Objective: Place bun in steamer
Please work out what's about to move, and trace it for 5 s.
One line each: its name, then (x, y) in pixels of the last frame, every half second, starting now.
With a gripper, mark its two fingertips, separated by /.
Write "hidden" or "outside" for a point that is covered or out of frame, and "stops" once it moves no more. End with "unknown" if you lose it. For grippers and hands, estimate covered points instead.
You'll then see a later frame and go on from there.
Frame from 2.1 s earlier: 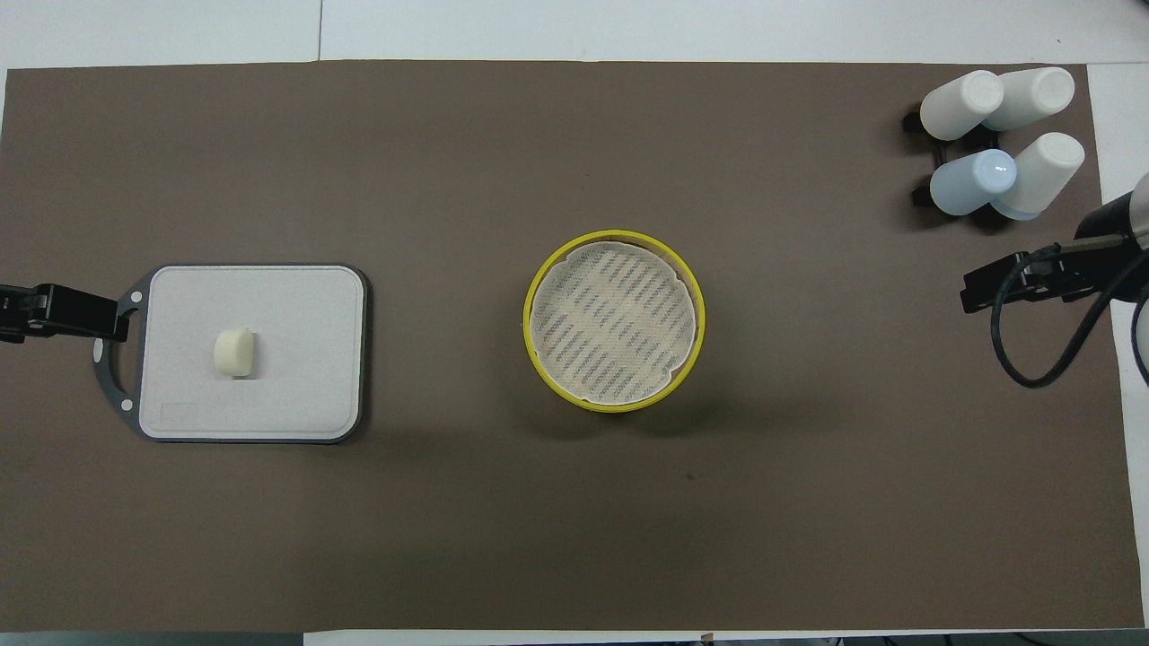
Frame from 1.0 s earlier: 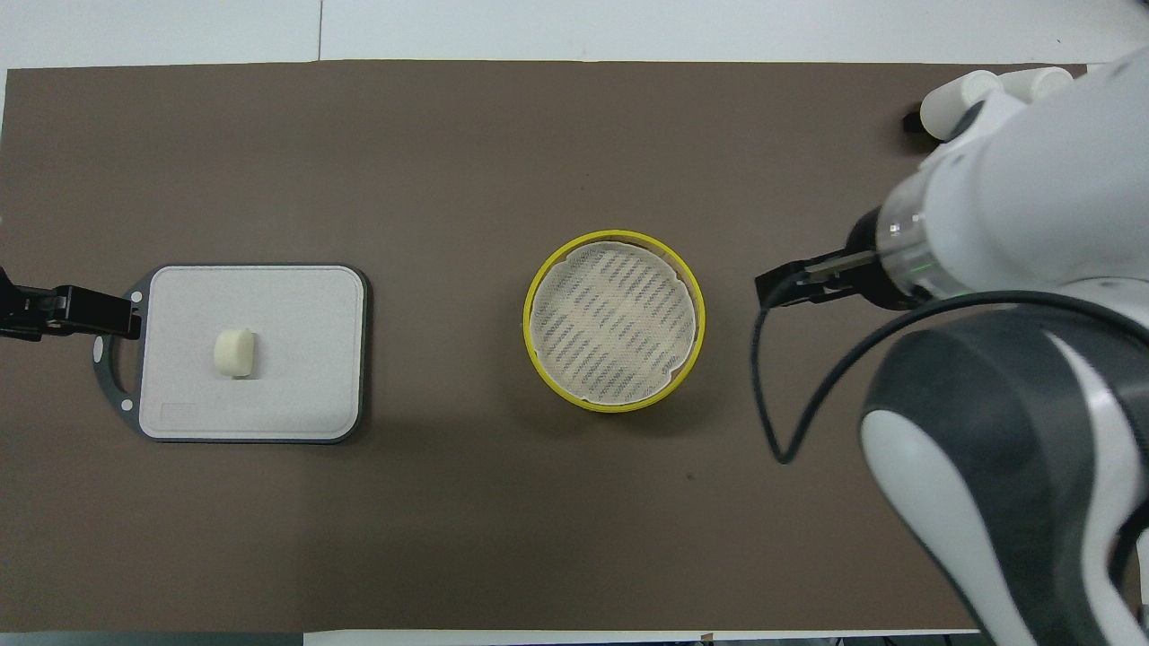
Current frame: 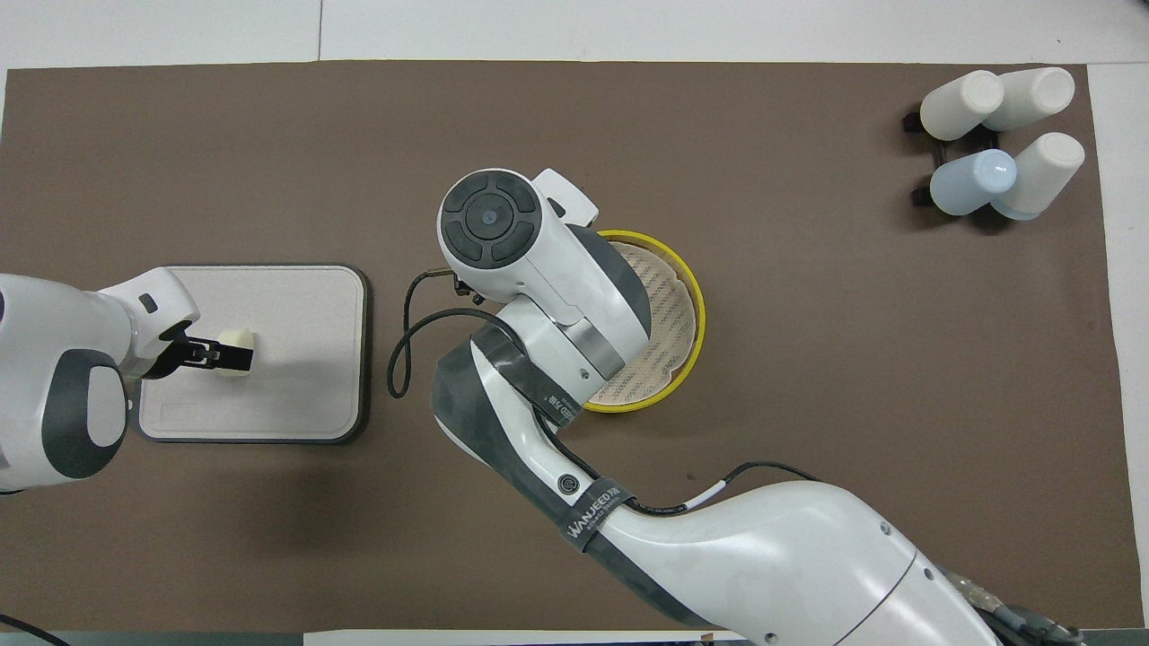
white bun: (233, 352) (233, 352) (226, 347) (209, 333) (251, 301) (458, 296) hidden hidden (603, 336) hidden hidden
yellow-rimmed woven steamer lid: (614, 321) (614, 321) (614, 321) (620, 316) (721, 275) (952, 266) (973, 271) (967, 270) (885, 275) (679, 293) (623, 306)
robot's left gripper: (240, 358)/(175, 350) (254, 356)/(195, 347) (242, 354)/(220, 350) (221, 332)/(199, 330) (247, 292)/(220, 295) (491, 284)/(466, 292) (617, 331)/(594, 335) (629, 331)/(581, 339) (518, 285)/(447, 309) (221, 287)/(133, 304) (140, 327)/(44, 330)
robot's right gripper: (563, 282)/(493, 287) (560, 305)/(494, 307) (547, 321)/(506, 322) (533, 320)/(527, 320) (629, 270)/(623, 271) (885, 289)/(878, 292) (898, 314)/(892, 317) (902, 315)/(896, 319) (823, 293)/(817, 296) (571, 328)/(565, 329) (546, 322)/(541, 323)

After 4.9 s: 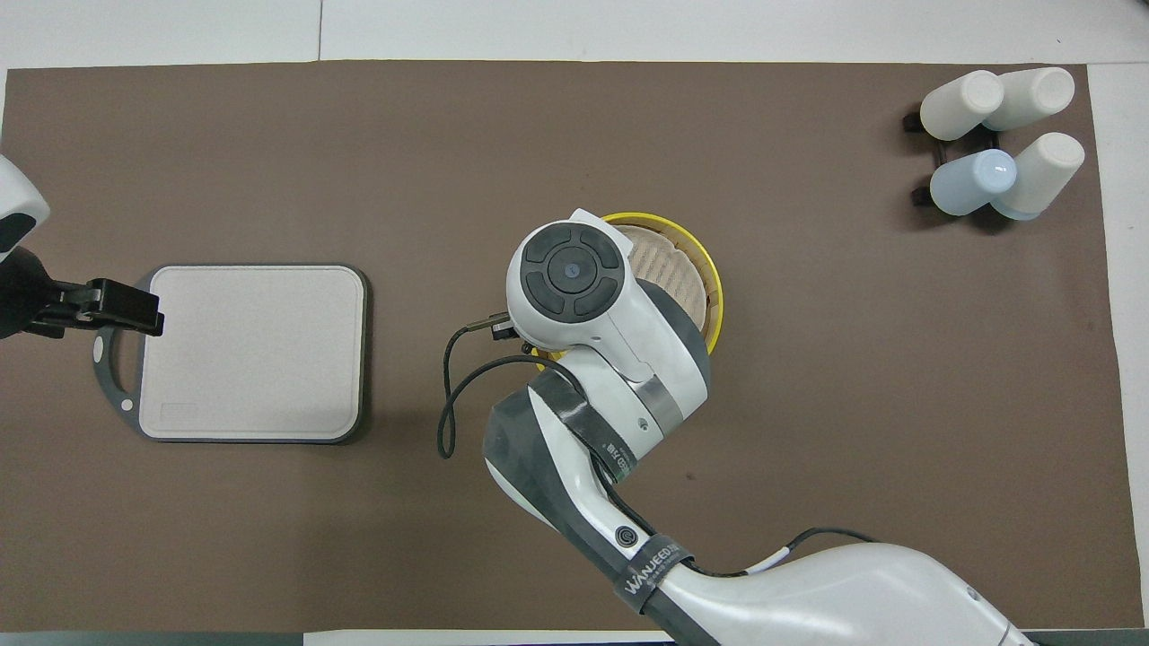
yellow-rimmed woven steamer lid: (628, 305) (604, 312) (616, 303) (614, 303) (612, 309) (612, 314) stops
robot's left gripper: (151, 323)/(55, 327) (125, 327)/(28, 330) (126, 320)/(30, 324) (127, 319)/(31, 324) (126, 320)/(28, 323) stops
robot's right gripper: (549, 322)/(543, 324) (520, 329)/(514, 330) (537, 318)/(531, 319) (534, 318)/(528, 318) (533, 321)/(527, 321) (531, 329)/(526, 329) (532, 330)/(526, 330) (542, 342)/(512, 345) (558, 339)/(491, 343) (616, 304)/(540, 305) (861, 299)/(769, 307)

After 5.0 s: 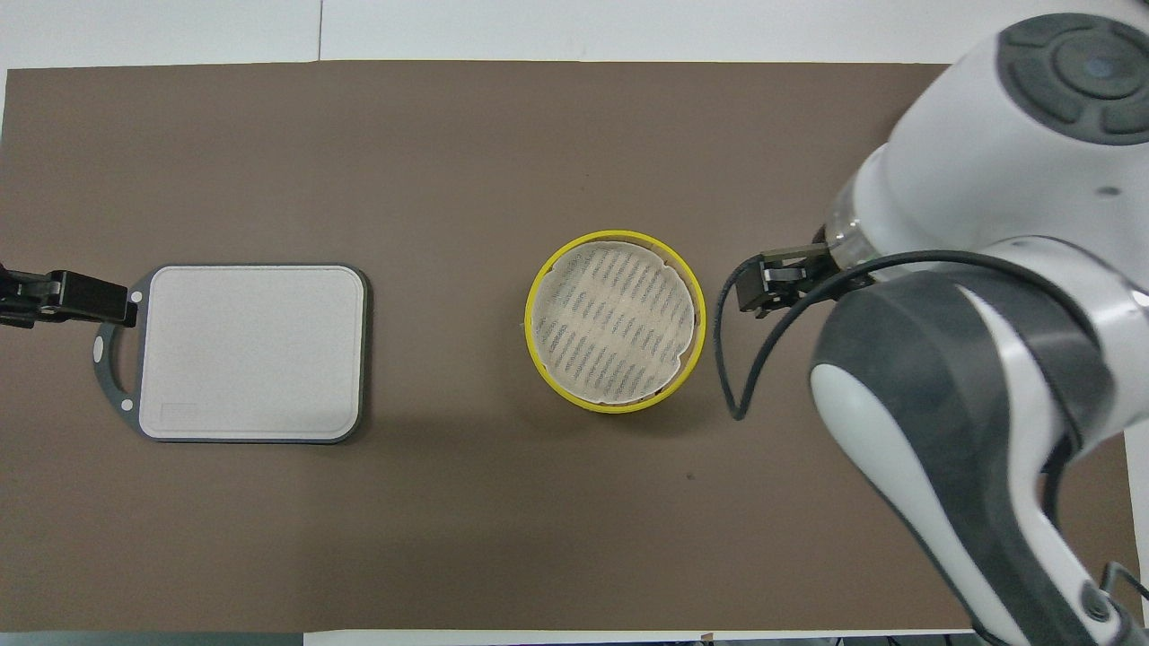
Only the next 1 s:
robot's right gripper: (849, 298)/(758, 306) (1007, 312)/(907, 318) (1044, 289)/(947, 291)

